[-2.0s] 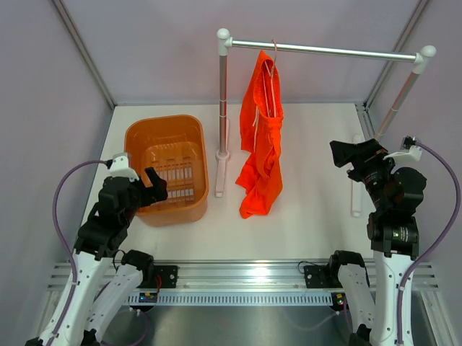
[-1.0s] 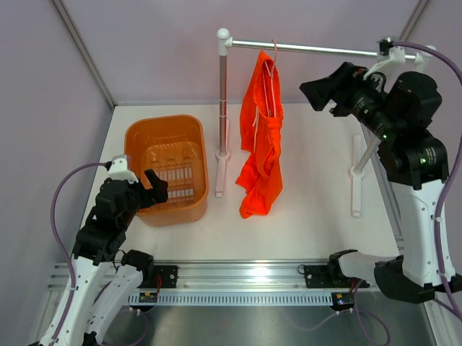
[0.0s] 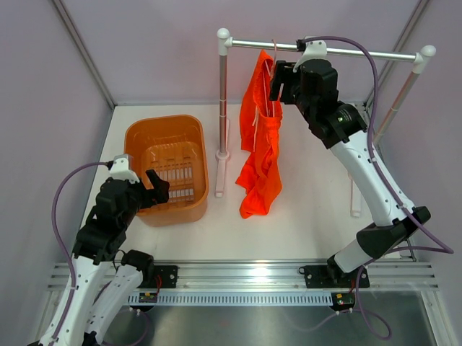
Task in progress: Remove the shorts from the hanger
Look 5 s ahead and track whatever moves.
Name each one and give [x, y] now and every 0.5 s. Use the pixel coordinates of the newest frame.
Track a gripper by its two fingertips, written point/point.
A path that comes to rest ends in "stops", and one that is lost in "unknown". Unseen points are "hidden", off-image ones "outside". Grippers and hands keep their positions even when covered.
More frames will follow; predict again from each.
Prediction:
orange shorts: [261, 138] [261, 138] [261, 138] [263, 138] [270, 140] [278, 149] [285, 186] [282, 213] stops
pink wire hanger: [269, 85] [270, 85] [271, 84] [274, 84] [283, 84] [291, 96] [288, 139] [281, 173] stops
robot's left gripper: [142, 187]/[168, 183] [142, 187]/[168, 183] [142, 187]/[168, 183] [143, 187]/[168, 183] [143, 187]/[169, 183] [147, 185]/[172, 183] [187, 165]/[213, 169] [233, 153]/[258, 159] [240, 154]/[264, 159] [249, 157]/[262, 160] [256, 150]/[256, 151]
robot's right gripper: [271, 83]/[294, 83] [267, 77]/[291, 77] [261, 74]/[279, 74] [270, 71]/[275, 71] [273, 73]/[275, 73] [294, 71]/[295, 71] [286, 130]/[288, 130] [273, 161]/[275, 161] stops

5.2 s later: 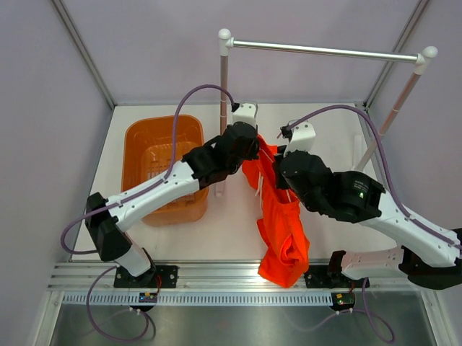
orange shorts: [279, 213] [281, 219] [284, 233] [281, 245] [236, 192] [183, 127] [186, 154] [186, 178] stops
pink wire hanger: [279, 174] [284, 175] [287, 175] [299, 164] [311, 157] [310, 171] [310, 176] [307, 180] [302, 174] [295, 153] [305, 116]
robot's left gripper: [253, 140]/[253, 140] [249, 141]/[249, 141] [268, 174]/[268, 174] [271, 194]/[271, 195] [233, 129]/[234, 129] [137, 32]/[138, 32] [172, 91]/[173, 91] [178, 165]/[180, 164] [187, 185]/[198, 171] [175, 163]/[191, 150] [160, 161]/[180, 152]
robot's right gripper: [274, 164]/[276, 164] [284, 167]/[285, 166] [287, 159]/[289, 159] [302, 134]/[304, 134] [322, 116]/[323, 116] [311, 137]/[312, 137] [310, 143]/[312, 143] [303, 146]/[304, 146] [291, 146]/[293, 145] [285, 125]/[287, 124] [304, 83]/[306, 83]

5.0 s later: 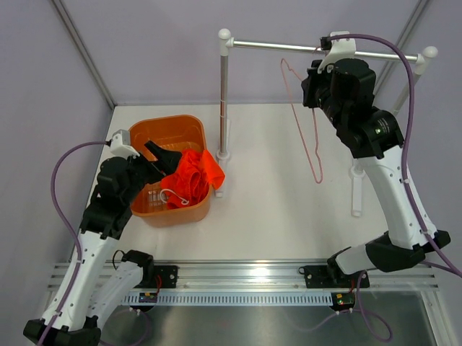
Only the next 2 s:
pink wire hanger: [305, 115] [302, 94] [295, 106] [299, 107] [298, 95]
robot's right gripper: [304, 83]/[306, 83] [302, 63]/[303, 62] [293, 78]/[294, 78] [291, 81]/[300, 81] [294, 86]/[325, 86]

